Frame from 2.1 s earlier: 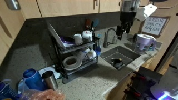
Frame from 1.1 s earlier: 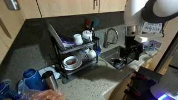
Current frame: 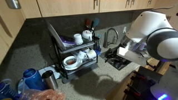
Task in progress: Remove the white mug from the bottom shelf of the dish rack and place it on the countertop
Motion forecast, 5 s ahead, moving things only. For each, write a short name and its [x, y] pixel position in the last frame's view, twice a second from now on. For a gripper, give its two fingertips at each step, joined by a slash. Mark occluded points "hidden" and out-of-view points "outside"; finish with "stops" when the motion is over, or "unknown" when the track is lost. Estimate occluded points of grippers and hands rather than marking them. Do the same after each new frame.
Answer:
gripper: [117, 66]/[106, 61] [116, 68]/[106, 62] [117, 68]/[107, 63] [116, 68]/[107, 63] [110, 59]/[102, 55] [107, 58]/[100, 54] [106, 58]/[99, 53] [106, 59]/[100, 55] [106, 59]/[100, 54] [106, 60]/[100, 56] [106, 60]/[100, 56]

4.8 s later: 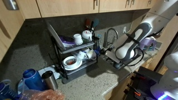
gripper: [106, 60]/[100, 56] [107, 61]/[101, 55] [111, 62]/[105, 56] [109, 68]/[102, 62] [101, 75]/[95, 69] [102, 68]/[97, 62] [100, 68]/[97, 61] [95, 66]/[91, 59] [90, 65]/[86, 59] [93, 63]/[89, 57] [93, 63]/[89, 58]

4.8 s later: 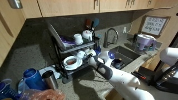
gripper: [93, 63]/[89, 58] [93, 64]/[89, 59] [95, 65]/[90, 60] [99, 63]/[94, 58] [100, 63]/[95, 57] [102, 64]/[97, 59] [101, 66]/[97, 60] [100, 66]/[95, 61] [100, 65]/[95, 60] [100, 65]/[95, 60] [100, 62]/[95, 56]

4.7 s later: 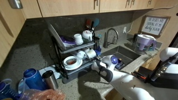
gripper: [100, 65]/[95, 59] [99, 61]/[95, 56] [100, 61]/[95, 55] [100, 61]/[95, 56] [101, 62]/[96, 57] [100, 61]/[95, 55] [101, 60]/[96, 55] [100, 59]/[96, 54] [98, 59]/[94, 54] [97, 60]/[93, 54] [96, 59]/[94, 56]

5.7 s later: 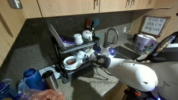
white mug with yellow print: [90, 53] [90, 53] [90, 53] [90, 53] [90, 53] [90, 53] [91, 54] [92, 55] [93, 56] [94, 58] [95, 63]
gripper: [95, 58]/[95, 58] [95, 58]/[95, 58] [96, 58]/[95, 58] [96, 58]/[95, 57] [95, 58]/[94, 58] [95, 58]/[95, 58] [96, 59]/[95, 58] [97, 60]/[96, 59] [98, 62]/[97, 61] [99, 63]/[98, 63] [100, 65]/[99, 65]

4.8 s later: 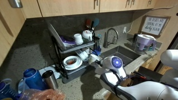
white mug with yellow print: [94, 60] [95, 67] [96, 68] [96, 68] [95, 67] [95, 67] [95, 67] [96, 68] [97, 70] [96, 70] [95, 71]
gripper: [99, 63]/[99, 63] [100, 67]/[99, 67] [101, 69]/[100, 69] [102, 70]/[101, 70] [101, 70]/[101, 70] [101, 69]/[100, 69] [100, 69]/[100, 68] [103, 69]/[103, 69] [104, 71]/[103, 71] [106, 72]/[101, 72] [106, 73]/[100, 72]

